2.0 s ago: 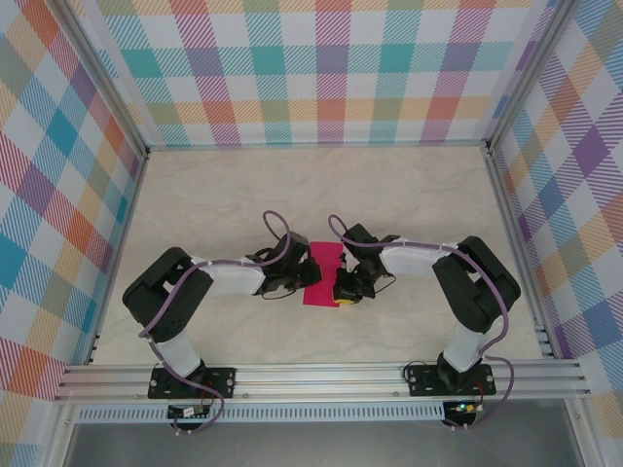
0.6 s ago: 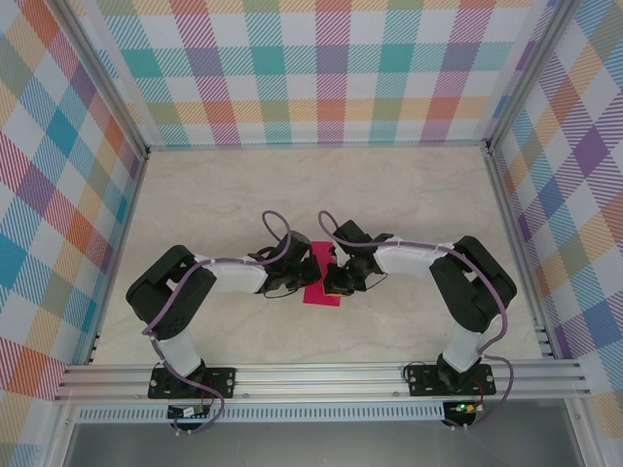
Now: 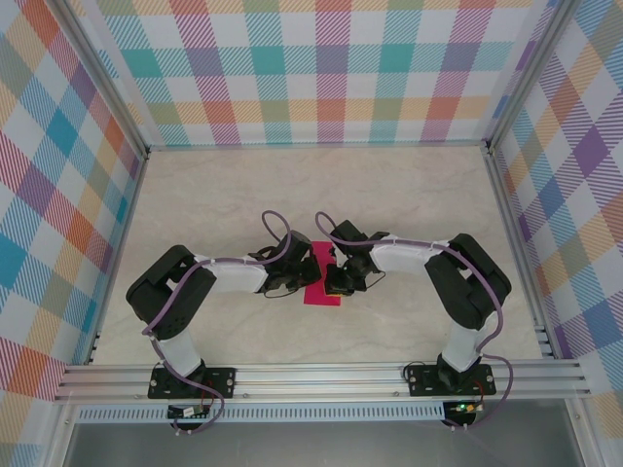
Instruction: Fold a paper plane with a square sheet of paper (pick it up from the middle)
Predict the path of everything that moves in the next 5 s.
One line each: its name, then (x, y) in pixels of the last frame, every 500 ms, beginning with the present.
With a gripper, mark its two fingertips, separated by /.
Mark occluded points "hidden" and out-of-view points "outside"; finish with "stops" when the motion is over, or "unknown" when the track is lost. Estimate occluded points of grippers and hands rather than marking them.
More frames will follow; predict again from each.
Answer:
robot's left gripper: (318, 275)/(318, 275) (317, 274)/(317, 274) (317, 274)/(317, 274) (317, 274)/(317, 274) (323, 278)/(324, 278) (328, 285)/(329, 285) (325, 285)/(325, 285) (317, 277)/(317, 277) (309, 268)/(309, 268) (295, 253)/(303, 250) (297, 273)/(307, 267)
robot's right gripper: (328, 294)/(331, 294) (333, 299)/(335, 299) (341, 302)/(343, 302) (335, 297)/(337, 297) (335, 298)/(337, 298) (336, 298)/(337, 298) (336, 298)/(338, 299) (337, 300)/(339, 300) (337, 300)/(339, 300) (332, 283)/(339, 283) (332, 267)/(349, 268)

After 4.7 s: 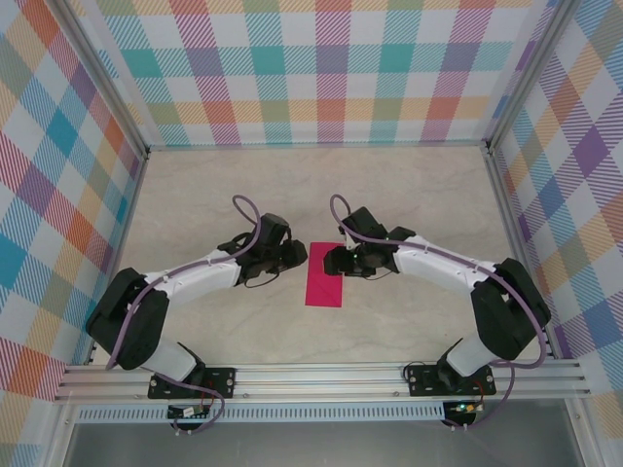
red paper sheet: (325, 274) (325, 274) (325, 274) (325, 274) (325, 274) (325, 274) (323, 270) (289, 246) (262, 231) (282, 245) (299, 254)
robot's left gripper: (294, 258)/(303, 254) (304, 274)/(314, 268) (310, 276)/(320, 270) (313, 280)/(323, 274) (313, 282)/(323, 276) (319, 275)/(326, 272) (323, 273)/(323, 273) (293, 231)/(293, 231) (278, 236)/(278, 236) (299, 253)/(301, 254) (315, 257)/(333, 261)
robot's right gripper: (328, 269)/(344, 269) (331, 274)/(344, 274) (339, 276)/(343, 277) (342, 276)/(343, 276) (343, 275)/(343, 275) (345, 274)/(345, 274) (346, 269)/(354, 272) (368, 240)/(399, 248) (387, 245)/(419, 256) (398, 249)/(430, 262) (396, 248)/(427, 261)

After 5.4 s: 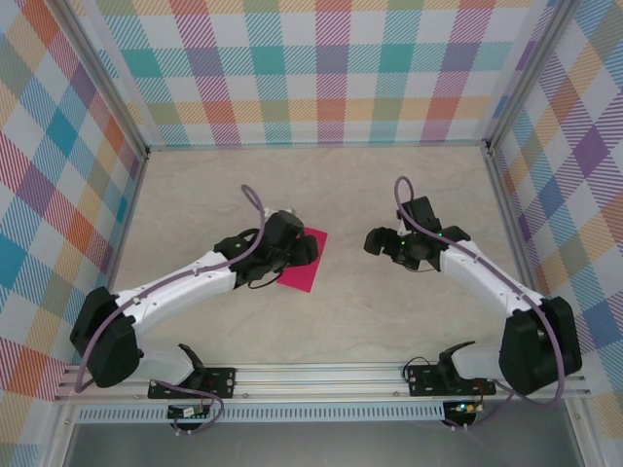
red paper sheet: (302, 258) (311, 261) (319, 265) (328, 269) stops
robot's left gripper: (289, 249)/(312, 246) (229, 275)/(255, 257) (240, 279)/(267, 262) (284, 273)/(300, 265) (318, 281)/(319, 280) (317, 287)/(317, 287) stops
robot's right gripper: (369, 247)/(394, 256) (290, 251)/(310, 255) (296, 260)/(315, 260) (322, 262)/(336, 263) (325, 262)/(329, 264) (319, 272)/(322, 273) (321, 279)/(323, 280) (340, 258)/(343, 260) (345, 275)/(356, 282) (339, 291)/(349, 297) (338, 295)/(348, 300)

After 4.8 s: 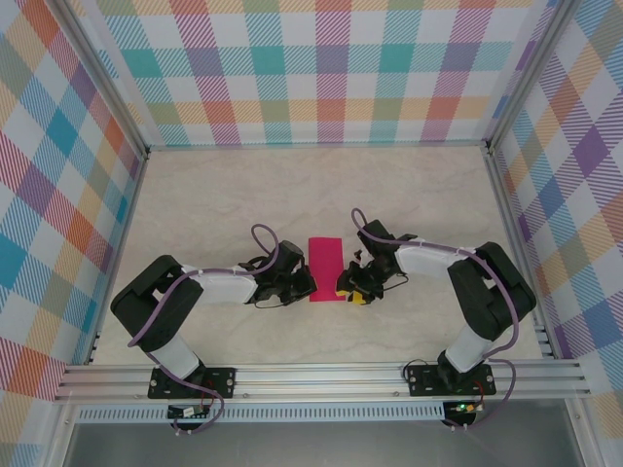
red paper sheet: (326, 270) (326, 270) (326, 269) (326, 269) (326, 269) (328, 269) (328, 281) (326, 284) (324, 280) stops
robot's left gripper: (314, 290)/(314, 290) (314, 290)/(314, 290) (314, 290)/(314, 290) (314, 290)/(314, 290) (314, 290)/(314, 290) (314, 290)/(314, 290) (319, 273)/(323, 271) (317, 282)/(319, 282) (318, 282)/(319, 282) (314, 273)/(315, 272) (314, 273)/(314, 273)
robot's right gripper: (338, 294)/(348, 300) (337, 296)/(347, 301) (334, 293)/(342, 298) (330, 281)/(340, 287) (333, 285)/(339, 289) (339, 292)/(340, 292) (343, 302)/(343, 302) (343, 303)/(343, 303) (338, 295)/(338, 295) (334, 289)/(334, 289) (332, 289)/(332, 289)

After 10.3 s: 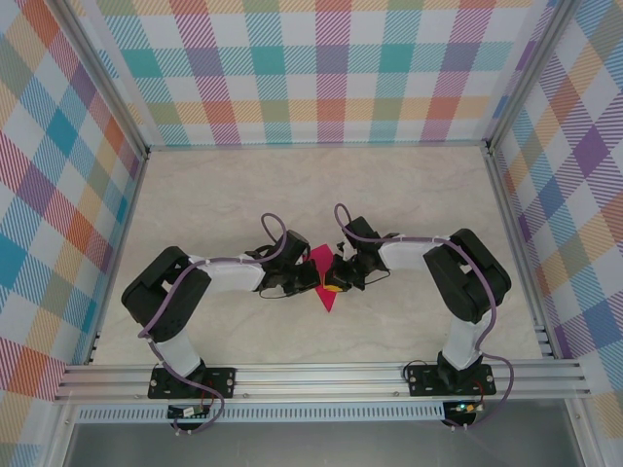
robot's right gripper: (325, 288)/(326, 288) (326, 287)/(326, 287) (329, 289)/(330, 289) (331, 301)/(332, 302) (330, 299)/(331, 300) (330, 298)/(330, 298) (330, 300)/(330, 300) (328, 300)/(328, 300) (327, 299)/(328, 300) (327, 298)/(327, 298) (326, 306)/(326, 306)

